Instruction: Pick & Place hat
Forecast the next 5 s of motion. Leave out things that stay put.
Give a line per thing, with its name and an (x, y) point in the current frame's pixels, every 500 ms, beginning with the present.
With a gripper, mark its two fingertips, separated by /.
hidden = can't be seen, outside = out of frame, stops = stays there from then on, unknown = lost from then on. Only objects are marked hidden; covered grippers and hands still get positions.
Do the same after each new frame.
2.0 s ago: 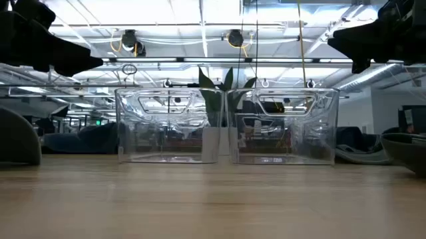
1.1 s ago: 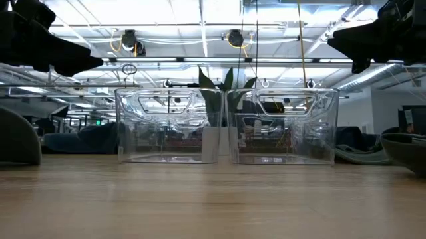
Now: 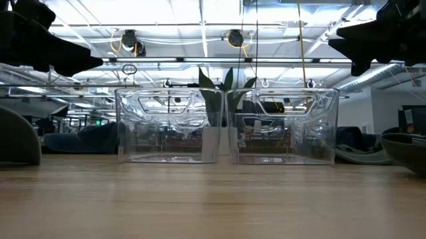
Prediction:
robot's right gripper: (336, 34)/(329, 43) outside/(323, 7) outside outside outside outside outside (299, 17)/(304, 3) (286, 48)/(291, 39) (295, 70)/(309, 69) (308, 87)/(325, 85)

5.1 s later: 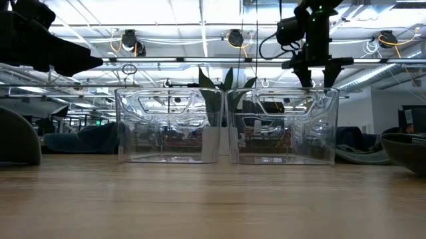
dark blue baseball cap: (334, 141) (334, 141) (334, 141) (334, 141) (334, 141) (339, 124) (336, 103) (327, 81) (323, 67) (325, 63) (326, 59)
robot's left gripper: (105, 62)/(92, 53) (105, 62)/(92, 54) (105, 62)/(92, 53) (105, 62)/(92, 54) (105, 62)/(92, 53) (105, 62)/(92, 54) (105, 62)/(92, 54) (105, 62)/(92, 53) (105, 62)/(92, 54) (105, 51)/(93, 46) (105, 47)/(94, 43)
robot's right gripper: (310, 89)/(327, 88) (313, 114)/(330, 113) (317, 127)/(335, 126) (320, 129)/(332, 129) (326, 129)/(327, 129) (324, 114)/(324, 114) (327, 81)/(327, 81) (320, 60)/(320, 60) (322, 58)/(322, 58) (326, 51)/(326, 51) (327, 46)/(327, 46)

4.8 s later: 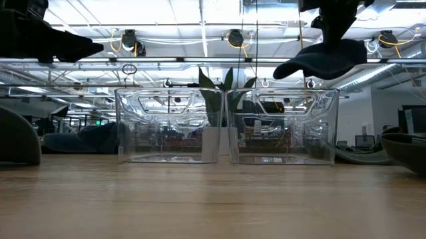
dark blue baseball cap: (323, 60) (330, 58) (294, 40) (257, 23) (242, 5) (238, 0) (238, 0) (240, 0) (248, 1) (233, 9) (218, 17)
robot's left gripper: (105, 47)/(94, 43) (106, 51)/(93, 40) (101, 30)/(88, 10) outside outside outside outside outside outside outside outside
robot's right gripper: (326, 48)/(326, 48) (334, 45)/(334, 45) (320, 50)/(320, 50) (271, 12)/(271, 12) outside outside outside outside outside outside (235, 5)/(235, 5)

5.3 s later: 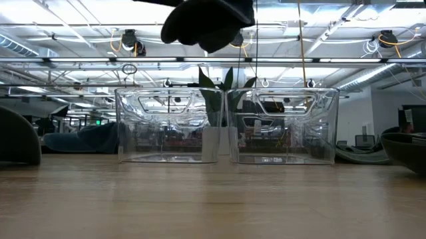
dark blue baseball cap: (210, 21) (203, 23) (205, 21) (207, 22) (190, 18) (178, 18) (181, 45) (184, 72) (184, 98) (182, 125) (180, 139)
robot's left gripper: outside/(187, 4) outside/(189, 0) (189, 16)/(188, 16) (187, 14)/(187, 14) outside (162, 5)/(162, 5) (166, 21)/(166, 21) (172, 61)/(172, 61) (173, 85)/(173, 85) (177, 110)/(177, 110) (175, 121)/(174, 121)
robot's right gripper: outside (224, 6)/(224, 6) outside outside outside outside outside outside outside stops

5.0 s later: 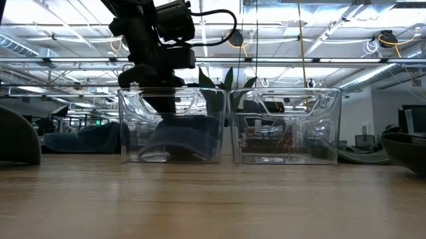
robot's left gripper: (175, 121)/(174, 121) (179, 113)/(172, 114) (169, 70)/(165, 66) (134, 52)/(135, 41) (114, 62)/(118, 55) (114, 63)/(118, 57) (114, 63)/(118, 56) (114, 62)/(117, 55) stops
robot's right gripper: outside outside outside outside outside outside outside outside outside/(324, 12) (409, 59)/(392, 66) outside

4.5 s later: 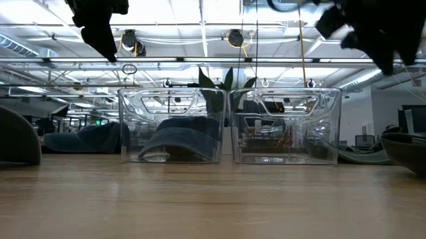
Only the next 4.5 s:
dark blue baseball cap: hidden hidden hidden hidden hidden hidden hidden (410, 119) (408, 118) (398, 107)
olive green baseball cap: (409, 153) (409, 153) (409, 153) (409, 153) (408, 153) (404, 153) (399, 152) (395, 151) (390, 150) (387, 145)
robot's right gripper: (409, 59)/(392, 66) outside outside outside outside outside outside outside outside (418, 86)/(418, 86)

